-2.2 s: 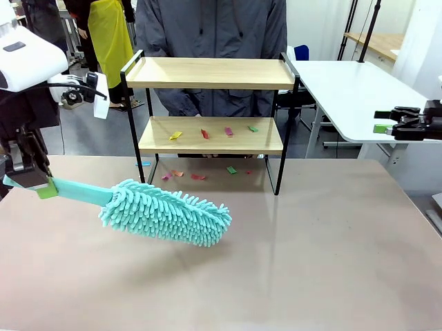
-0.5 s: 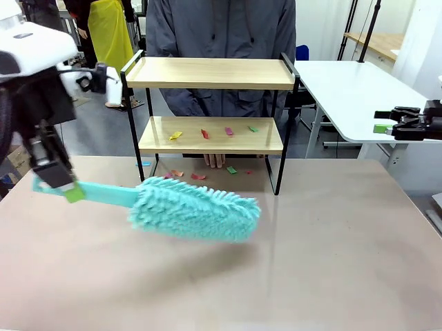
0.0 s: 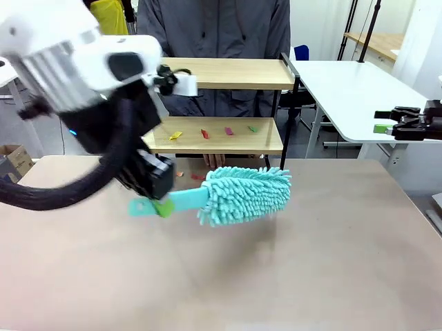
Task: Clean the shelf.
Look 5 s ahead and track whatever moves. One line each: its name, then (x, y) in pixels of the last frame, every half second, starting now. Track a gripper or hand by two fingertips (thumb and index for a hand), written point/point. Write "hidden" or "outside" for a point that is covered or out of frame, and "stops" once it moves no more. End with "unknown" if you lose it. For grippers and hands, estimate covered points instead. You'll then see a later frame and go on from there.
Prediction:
turquoise microfiber duster: (220, 198) (238, 211) (225, 201) (247, 204) (263, 199) (258, 194) (257, 191) (254, 192) (252, 190) (227, 185) (182, 182)
robot's left gripper: (168, 211)/(162, 209) (203, 227)/(196, 226) (205, 222)/(197, 222) (251, 235)/(244, 236) (273, 227)/(266, 228) (264, 218)/(258, 219) (268, 216)/(262, 217) (260, 222)/(255, 223) (261, 221)/(255, 222) (228, 213)/(223, 213) (169, 210)/(165, 211)

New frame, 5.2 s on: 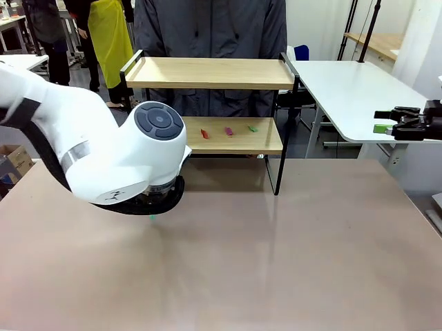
turquoise microfiber duster: (164, 181) (164, 181) (157, 179) (143, 188) (127, 201) (117, 202) (115, 194) stops
hand on the left: outside outside outside outside outside outside outside outside outside (201, 111)/(193, 118) (205, 117)/(197, 126)
robot's left gripper: (153, 207)/(148, 208) (157, 209)/(152, 210) (154, 195)/(148, 196) (147, 195)/(142, 195) (87, 213)/(84, 211) (40, 196)/(38, 193) stops

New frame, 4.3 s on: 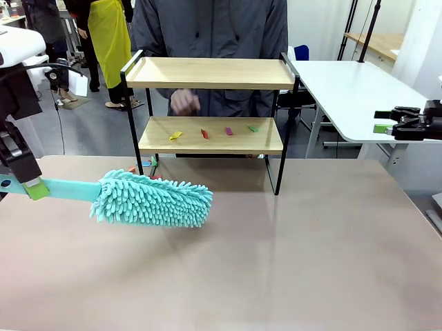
turquoise microfiber duster: (115, 197) (115, 197) (115, 197) (117, 197) (147, 180) (194, 151) (241, 123) (255, 120) (261, 123) (230, 128) (189, 132)
hand on the left: (199, 109)/(191, 114) (203, 115)/(195, 122) (206, 117)/(197, 126) (206, 117)/(197, 126) outside outside outside outside outside outside outside
robot's left gripper: (40, 195)/(38, 191) (40, 195)/(38, 191) (40, 195)/(38, 191) (40, 195)/(38, 192) (74, 189)/(71, 186) (168, 162)/(162, 162) (224, 136)/(218, 137) (254, 133)/(248, 134) (266, 149)/(260, 150) (263, 165)/(257, 166) (216, 163)/(210, 163)

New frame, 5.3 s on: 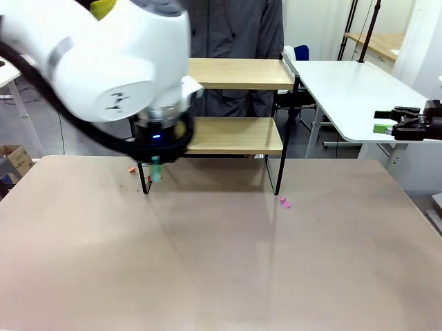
turquoise microfiber duster: (164, 134) (135, 124) (152, 114) (183, 128) (155, 171) (128, 214) (151, 203) (175, 192) (200, 182) (226, 177) (226, 179)
two-tier wooden shelf with black frame: (210, 116) (198, 117) stops
robot's left gripper: (160, 170)/(154, 170) (123, 155)/(117, 155) (142, 136)/(136, 136) (121, 147)/(116, 145) (31, 194)/(32, 190) (35, 198)/(35, 194) (30, 198)/(31, 194) (42, 190)/(43, 186) (122, 185)/(122, 181) (136, 187)/(136, 183) (136, 188)/(136, 184)
robot's right gripper: (374, 116)/(374, 128) (375, 116)/(374, 128) (375, 116)/(374, 128) (375, 116)/(375, 128) (375, 116)/(375, 128) (375, 116)/(375, 128) (375, 116)/(374, 128) (372, 110)/(375, 123) (332, 90)/(347, 98) (313, 104)/(333, 109) (310, 139)/(325, 149)

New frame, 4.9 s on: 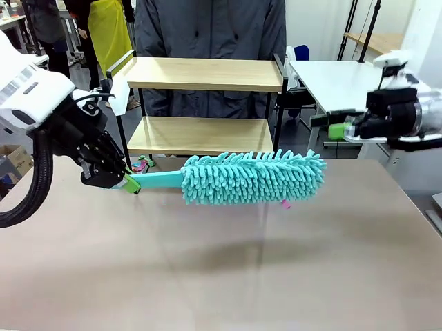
turquoise microfiber duster: (226, 179) (226, 179) (226, 179) (226, 179) (226, 179) (225, 179) (224, 178) (224, 179) (224, 180) (224, 181) (239, 121)
robot's left gripper: (136, 188)/(136, 184) (136, 188)/(136, 184) (136, 188)/(136, 184) (136, 188)/(136, 184) (135, 188)/(136, 184) (135, 188)/(136, 184) (135, 188)/(135, 183) (130, 196)/(133, 174) (108, 165)/(110, 138) (38, 132)/(41, 111) (32, 135)/(36, 115)
robot's right gripper: (310, 127)/(327, 134) (321, 155)/(332, 169) (322, 157)/(333, 171) (306, 164)/(317, 178) (285, 169)/(295, 184) (275, 174)/(278, 177) (275, 173)/(278, 179) (276, 179)/(278, 182) (276, 178)/(278, 182) (276, 178)/(278, 182) (300, 121)/(302, 125)

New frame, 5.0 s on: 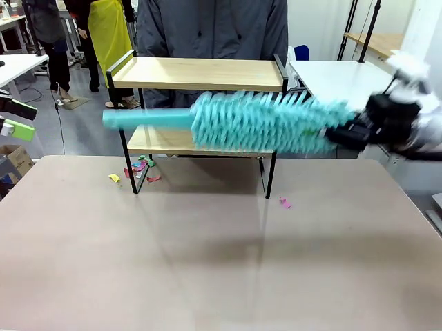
turquoise microfiber duster: (239, 121) (307, 31) (340, 38) (364, 69) (377, 95) (373, 112) stops
hand on the right: outside outside outside outside outside outside outside (306, 148)/(296, 153) (342, 84)/(325, 103) stops
robot's right gripper: (300, 121)/(302, 125) (371, 25)/(369, 29) outside outside/(437, 50) (404, 116)/(399, 117) (399, 119)/(395, 119) (401, 119)/(397, 119) (401, 119)/(397, 119) (401, 119)/(397, 119) (401, 119)/(397, 119) (407, 118)/(390, 119)

